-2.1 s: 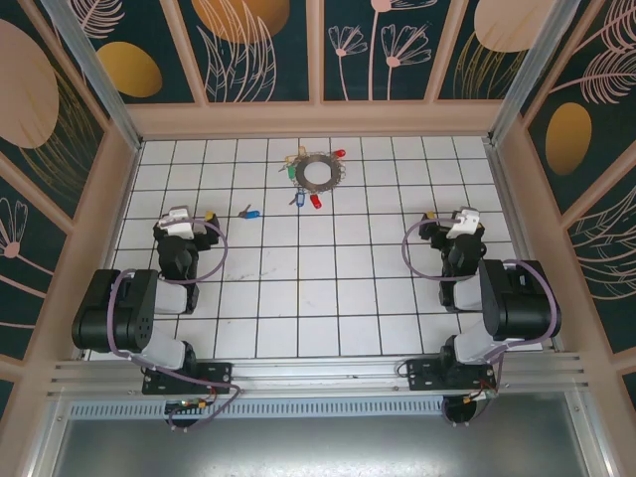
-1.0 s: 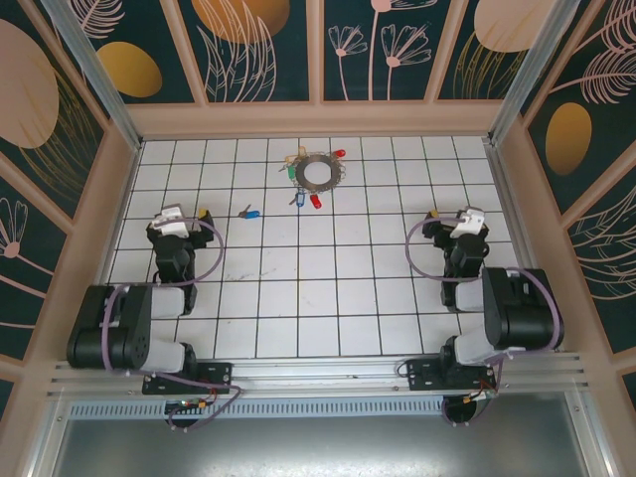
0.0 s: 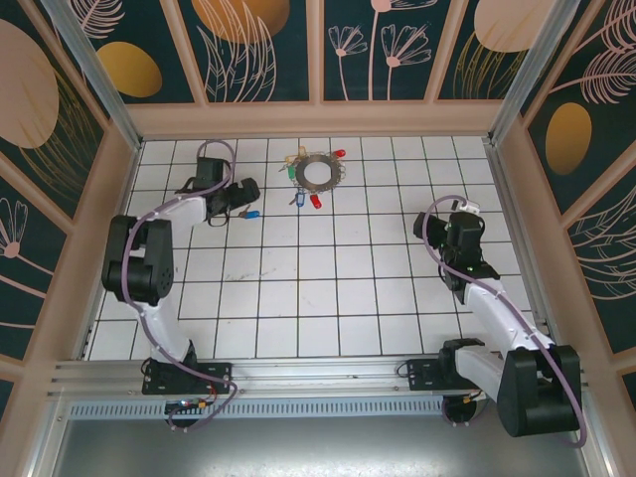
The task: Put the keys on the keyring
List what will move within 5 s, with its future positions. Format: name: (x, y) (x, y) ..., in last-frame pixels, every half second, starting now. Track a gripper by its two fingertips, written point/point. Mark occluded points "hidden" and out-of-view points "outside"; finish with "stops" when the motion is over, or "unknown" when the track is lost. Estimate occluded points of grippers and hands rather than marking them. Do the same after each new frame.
key with blue tag: (249, 213) hidden hidden (284, 240) (284, 240) (291, 247) (303, 260) (313, 270) stops
robot's left gripper: (224, 203)/(252, 191) (237, 219)/(250, 215) (246, 224)/(257, 222) (282, 260)/(299, 261) (235, 220)/(258, 216) (220, 229)/(243, 220) (219, 231)/(243, 222) (226, 237)/(248, 229) (227, 237)/(249, 229) (230, 236)/(252, 228) (232, 236)/(253, 229)
robot's right gripper: (425, 216)/(454, 227) (427, 213)/(455, 225) (426, 214)/(454, 225) (413, 213)/(438, 222) (321, 223)/(337, 220) (279, 224)/(292, 220) (287, 239)/(298, 235) (309, 261)/(321, 254) (302, 251)/(310, 253) (303, 271)/(307, 276) (312, 267)/(315, 273)

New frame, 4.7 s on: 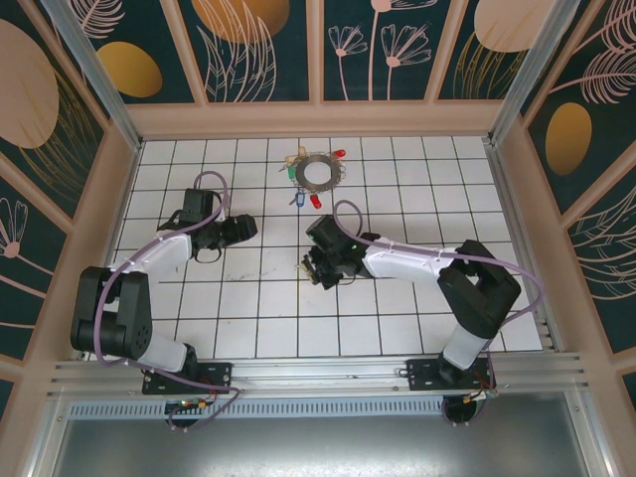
key with blue tag: (313, 270) (313, 270) (314, 267) (322, 244) (320, 224) (309, 228) (302, 240) (297, 247) stops
robot's left gripper: (231, 236)/(252, 228) (232, 237)/(253, 229) (233, 237)/(254, 230) (244, 229)/(259, 224) (266, 207)/(280, 226) (277, 210)/(284, 231) (290, 234)/(292, 246) (292, 239)/(293, 245) stops
robot's right gripper: (308, 269)/(310, 273) (311, 267)/(314, 274) (311, 269)/(311, 269) (321, 242)/(322, 242) (323, 208)/(323, 208) (319, 233)/(319, 233) (304, 240)/(304, 240) (298, 243)/(298, 243) stops

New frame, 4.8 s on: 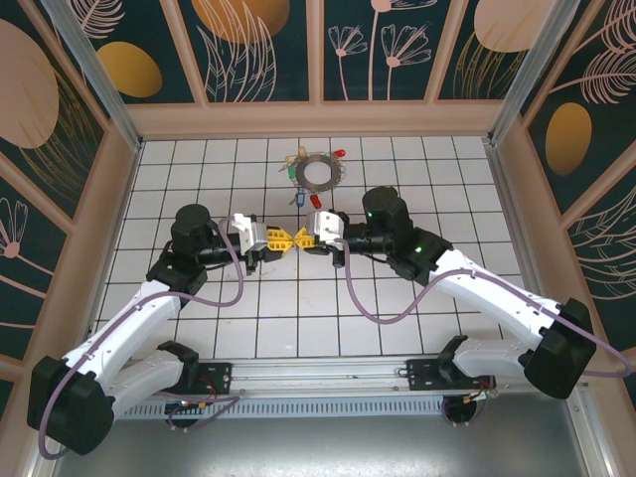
key with blue tag: (296, 246) (296, 246) (296, 246) (296, 246) (295, 243) (292, 235) (278, 229) (276, 234) (278, 238) stops
large metal keyring with tagged keys: (316, 174) (316, 174) (316, 174) (316, 174) (316, 174) (316, 174) (316, 174) (316, 174) (315, 175) (313, 177) (320, 215)
robot's left gripper: (293, 240)/(293, 244) (293, 242)/(293, 243) (292, 242)/(293, 243) (291, 238)/(292, 246) (292, 239)/(293, 245) (291, 236)/(291, 237) (271, 227)/(272, 227) (272, 233)/(272, 233) (274, 236)/(274, 236) stops
robot's right gripper: (297, 241)/(297, 240) (297, 240)/(297, 240) (297, 241)/(297, 240) (299, 241)/(299, 241) (298, 242)/(298, 242) (303, 239)/(306, 223) (348, 167)/(362, 165) (338, 177)/(348, 177) (335, 178)/(346, 177) (337, 175)/(340, 175) (346, 218)/(348, 218)

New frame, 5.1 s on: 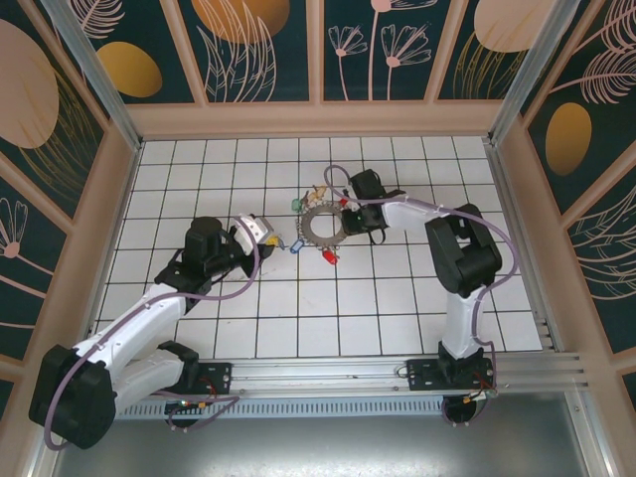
key with blue tag: (280, 242) (281, 248) (281, 254) stops
robot's left gripper: (276, 240)/(276, 240) (278, 251)/(278, 252) stops
robot's right gripper: (348, 226)/(353, 225) (352, 244)/(359, 235) (351, 253)/(353, 244) (351, 239)/(354, 232) (350, 224)/(351, 223) (350, 234)/(354, 228) (352, 247)/(356, 238) (347, 243)/(347, 241) (348, 245)/(349, 239) (340, 249)/(342, 242) (339, 260)/(340, 250)

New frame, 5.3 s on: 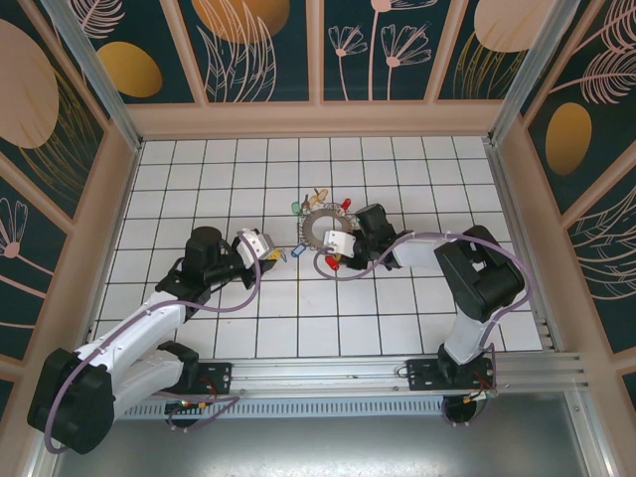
key with blue tag: (282, 255) (281, 256) hidden hidden (257, 257) stops
large metal keyring with tagged keys: (324, 229) (324, 228) (323, 230) (324, 237) (326, 244) (325, 242) (324, 241) (323, 240) (322, 237) (316, 246) (311, 226)
robot's left gripper: (279, 253)/(279, 254) (265, 254)/(266, 254) (253, 262)/(259, 267) (270, 218)/(283, 237) (305, 205)/(309, 222) (321, 213)/(322, 225) (325, 226)/(325, 234) (318, 221)/(319, 231) (312, 223)/(315, 238) (311, 220)/(316, 238) (304, 218)/(310, 231)
robot's right gripper: (339, 255)/(339, 249) (337, 246)/(337, 246) (338, 248)/(338, 248) (337, 241)/(337, 241) (340, 232)/(340, 232) (337, 225)/(337, 224) (334, 223)/(334, 223) (332, 226)/(332, 226) (329, 218)/(329, 217) (320, 220)/(320, 220) (320, 218)/(320, 218)

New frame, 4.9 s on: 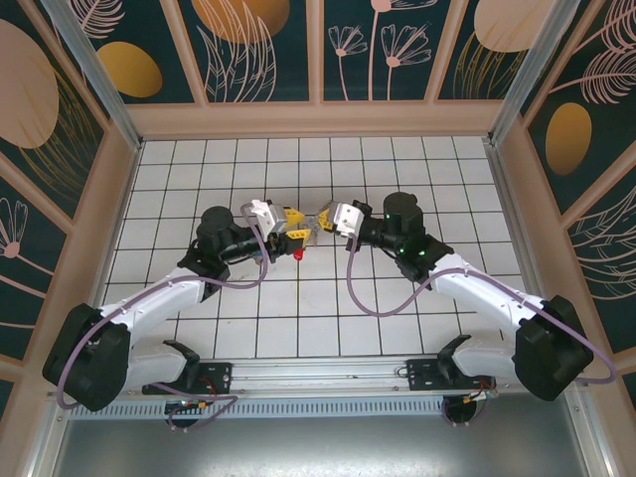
large metal keyring with tagged keys: (311, 227) (310, 222) (308, 227) (306, 226) (303, 226) (300, 225) (298, 225) (297, 229) stops
robot's left gripper: (304, 218)/(310, 231) (307, 216)/(311, 223) (304, 221)/(305, 222) (297, 226)/(298, 226) (292, 219)/(292, 220) (293, 220)/(293, 221) (294, 229)/(295, 230) (294, 232)/(295, 233) stops
robot's right gripper: (320, 218)/(320, 218) (315, 213)/(315, 213) (309, 215)/(309, 214) (309, 226)/(309, 226) (309, 238)/(311, 232) (306, 227)/(309, 215) (307, 221)/(306, 207) (310, 235)/(308, 220) (305, 233)/(304, 231) stops

